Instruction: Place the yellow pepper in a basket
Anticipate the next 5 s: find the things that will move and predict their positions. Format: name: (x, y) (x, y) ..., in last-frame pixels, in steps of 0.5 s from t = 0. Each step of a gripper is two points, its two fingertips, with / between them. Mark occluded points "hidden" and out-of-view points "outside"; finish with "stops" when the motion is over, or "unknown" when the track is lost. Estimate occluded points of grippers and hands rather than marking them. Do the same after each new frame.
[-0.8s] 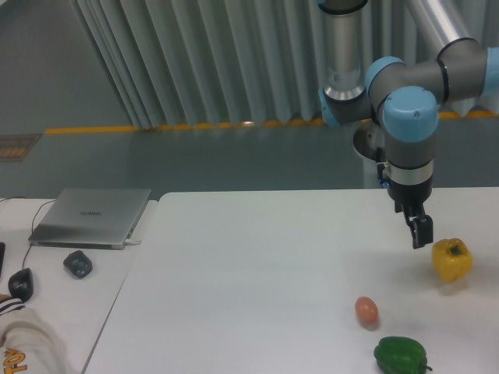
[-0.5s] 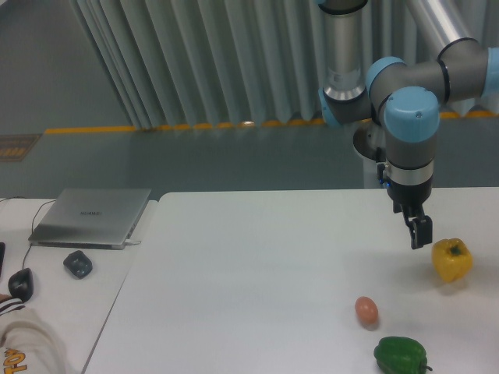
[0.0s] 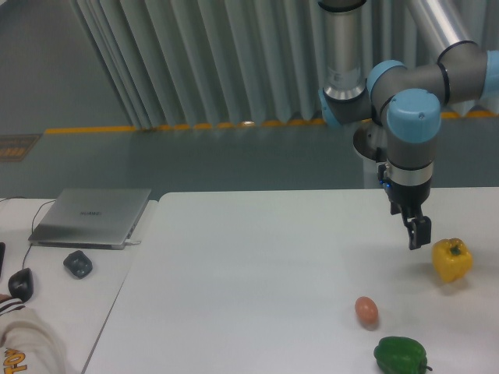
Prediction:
yellow bell pepper: (452, 260) (452, 260) (452, 260) (452, 260) (452, 260) (452, 260) (452, 260) (451, 260) (451, 260) (453, 260) (460, 253)
gripper: (412, 249)/(394, 217) (419, 250)/(399, 218) (426, 249)/(402, 219) (443, 250)/(422, 218) (455, 259)/(431, 227) (461, 260)/(439, 228) (458, 272)/(437, 238) (462, 266)/(442, 232) (460, 270)/(439, 236) (456, 277)/(439, 247) (455, 271)/(444, 252)

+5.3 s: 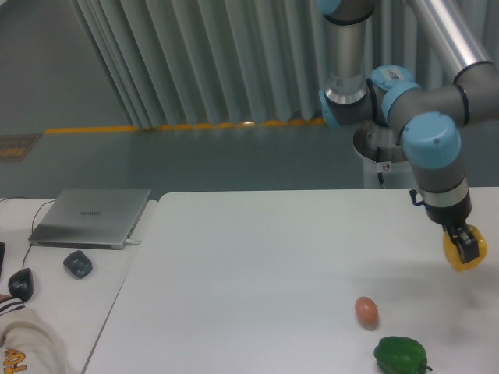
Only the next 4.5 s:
gripper: (463, 258)/(451, 239) outside/(478, 253) outside outside outside outside outside outside outside (486, 277)/(451, 248)

